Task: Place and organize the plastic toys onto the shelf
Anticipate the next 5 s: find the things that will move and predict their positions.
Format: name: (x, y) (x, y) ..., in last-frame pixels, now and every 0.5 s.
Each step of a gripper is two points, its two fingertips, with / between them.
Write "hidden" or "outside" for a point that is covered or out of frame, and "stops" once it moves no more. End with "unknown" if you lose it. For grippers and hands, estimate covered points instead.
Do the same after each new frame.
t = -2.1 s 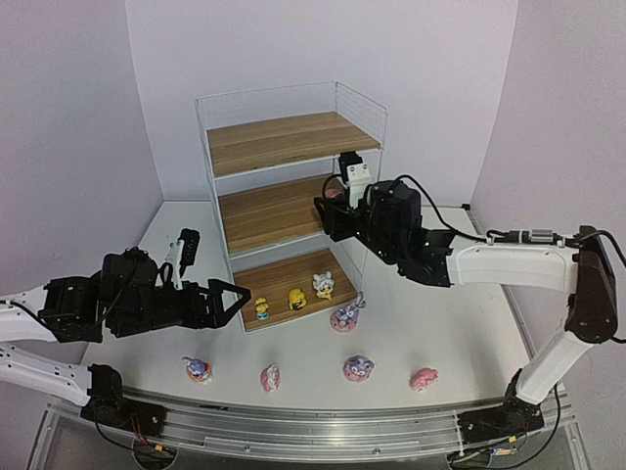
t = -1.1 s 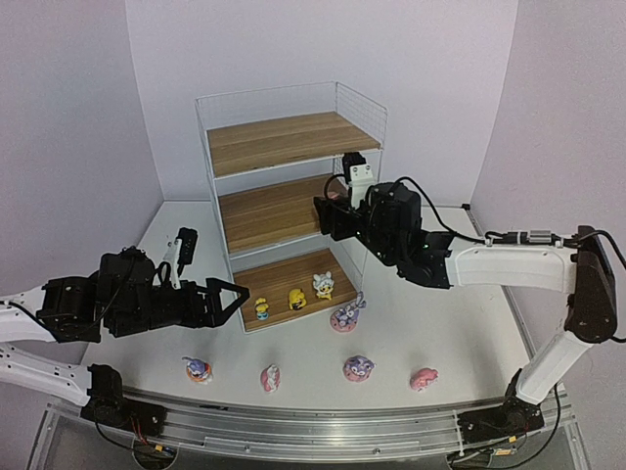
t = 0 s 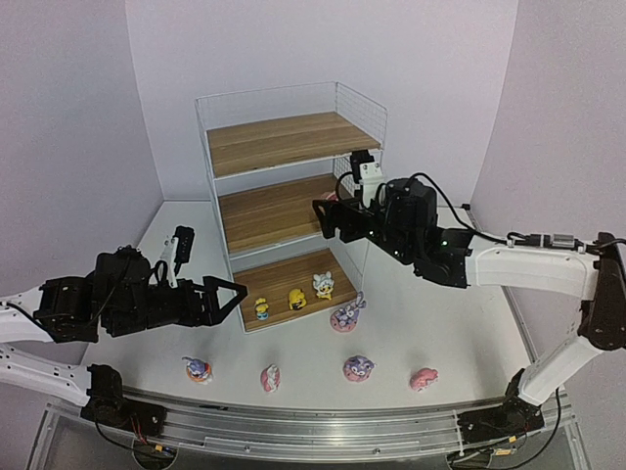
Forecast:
robot's left gripper: (213, 292)/(245, 292) (214, 292)/(245, 291) (216, 294)/(247, 294) (216, 297)/(247, 297) (215, 298)/(245, 299) (216, 300)/(246, 300) (217, 301)/(246, 301) (215, 299)/(243, 299) (210, 306)/(239, 305) (213, 319)/(243, 320) (214, 322)/(242, 323)
robot's right gripper: (315, 204)/(355, 195) (346, 209)/(367, 207) (332, 225)/(353, 224) (333, 211)/(354, 213) (327, 214)/(348, 216) (325, 209)/(345, 212) (319, 211)/(341, 213) (345, 219)/(378, 220) (411, 301)/(446, 304) (418, 366)/(455, 375) (410, 370)/(437, 379)

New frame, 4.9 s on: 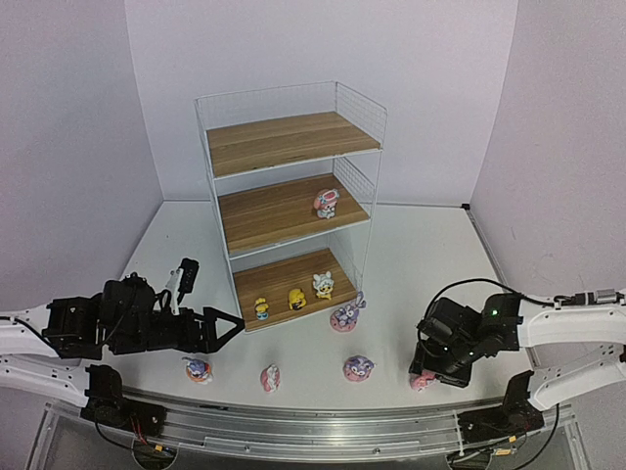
pink hooded figure: (424, 379) (422, 376) (418, 373) (379, 354) (354, 343) (353, 343) (342, 327) (333, 302) (331, 289) stops
robot's left gripper: (213, 322)/(242, 324) (217, 319)/(244, 320) (236, 323)/(259, 333) (321, 339)/(333, 368) (344, 340)/(352, 367) (354, 354)/(356, 363) (346, 345)/(350, 353) (340, 308)/(343, 315) (339, 300)/(343, 307) stops
robot's right gripper: (410, 371)/(440, 380) (411, 374)/(434, 384) (412, 369)/(425, 376) (361, 342)/(374, 348) (344, 337)/(355, 343) (341, 341)/(353, 346) (348, 306)/(363, 310) (344, 295)/(346, 285) (340, 286)/(339, 273) (333, 289)/(334, 279) (330, 288)/(332, 282)

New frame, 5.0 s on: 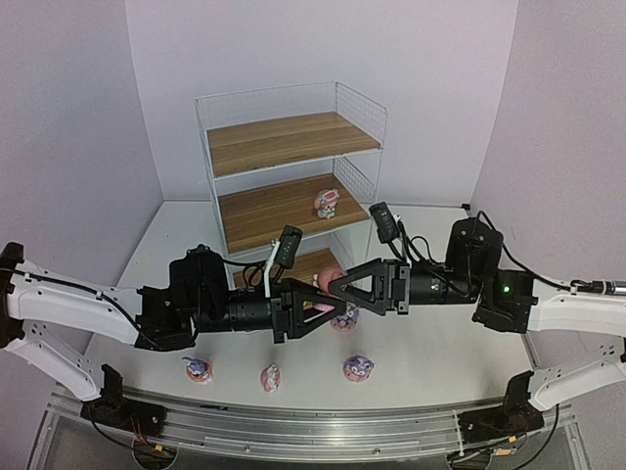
pink hooded figure: (330, 288) (317, 322) (315, 333) (317, 330) (317, 330) hidden hidden (312, 345) (309, 347) (304, 335) (301, 328)
robot's left gripper: (339, 300)/(344, 306) (331, 297)/(346, 311) (306, 283)/(323, 294) (271, 313)/(299, 320) (249, 331)/(276, 331) (246, 331)/(273, 330) (245, 333)/(271, 332) (281, 333)/(279, 344) (310, 347)/(294, 362) (313, 347)/(307, 353) (314, 347)/(303, 357)
robot's right gripper: (330, 288)/(332, 282) (331, 277)/(331, 276) (329, 270)/(332, 270) (336, 302)/(362, 298) (313, 321)/(343, 320) (303, 334)/(331, 328) (303, 345)/(323, 334) (310, 362)/(309, 332) (310, 369)/(302, 333) (298, 348)/(295, 310) (302, 356)/(297, 318)

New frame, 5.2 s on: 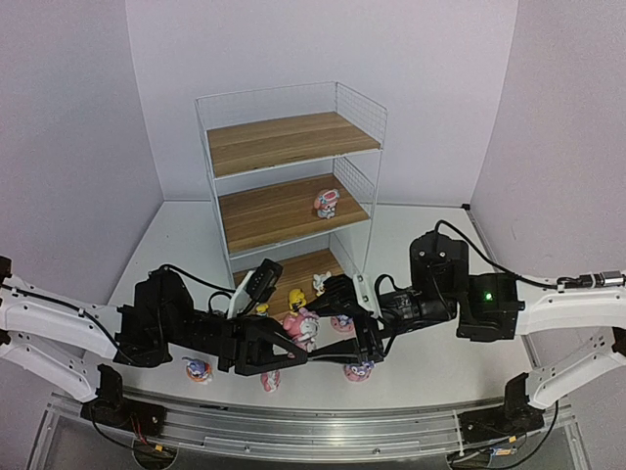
pink hooded figure: (301, 329) (300, 328) (307, 317) (315, 311) (321, 306) (323, 304) (325, 301) (337, 281) (321, 274) (288, 239) (290, 217)
robot's left gripper: (312, 349)/(306, 356) (311, 347)/(308, 352) (316, 310)/(320, 323) (323, 313)/(328, 329) (322, 311)/(327, 326) (320, 307)/(326, 322) (324, 303)/(329, 319) (317, 293)/(331, 326) (260, 284)/(287, 308) (201, 304)/(238, 306) (187, 302)/(223, 297)
robot's right gripper: (302, 355)/(297, 317) (308, 370)/(298, 316) (337, 317)/(349, 270) (312, 310)/(334, 285) (300, 303)/(320, 287) (305, 296)/(317, 290) (312, 291)/(324, 284) (329, 272)/(342, 266) (309, 271)/(327, 261) (268, 236)/(291, 226) (272, 216)/(294, 208)

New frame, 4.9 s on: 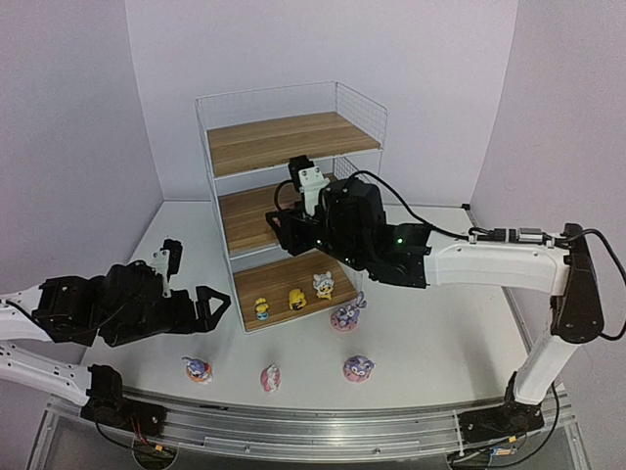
robot's left gripper: (190, 304)/(228, 301) (187, 303)/(223, 299) (187, 303)/(224, 299) (188, 303)/(224, 299) (188, 304)/(224, 299) (188, 303)/(224, 299) (188, 303)/(224, 299) (193, 301)/(228, 297) (198, 311)/(233, 310) (198, 321)/(232, 320) (197, 321)/(231, 319)
robot's right gripper: (270, 216)/(293, 209) (272, 212)/(295, 206) (280, 202)/(304, 198) (281, 207)/(305, 203) (282, 206)/(306, 204) (280, 209)/(312, 206) (273, 212)/(315, 207) (295, 216)/(338, 207) (289, 350)/(308, 320) (269, 405)/(283, 371) (260, 398)/(272, 364)

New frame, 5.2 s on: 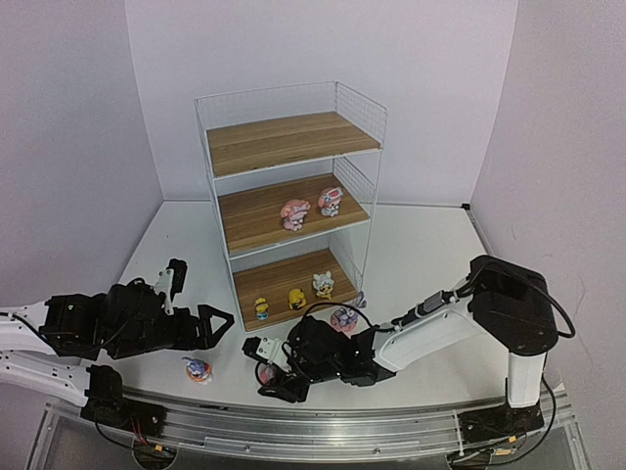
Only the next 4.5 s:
pink and white figure: (269, 377) (275, 369) (307, 309) (309, 320) (301, 317) (298, 308) (295, 298) (295, 297) (296, 289) (268, 260)
robot's left gripper: (197, 321)/(231, 319) (209, 323)/(239, 329) (279, 329)/(288, 365) (299, 314)/(304, 349) (306, 325)/(307, 336) (300, 316)/(302, 326) (298, 304)/(302, 313) (299, 303)/(303, 312) (290, 295)/(303, 320) (209, 311)/(243, 311)
robot's right gripper: (261, 390)/(268, 370) (264, 373)/(277, 355) (295, 310)/(312, 309) (294, 319)/(313, 322) (284, 318)/(302, 321) (286, 309)/(310, 305) (285, 297)/(305, 288) (282, 298)/(301, 290) (285, 292)/(303, 285) (247, 254)/(272, 246)

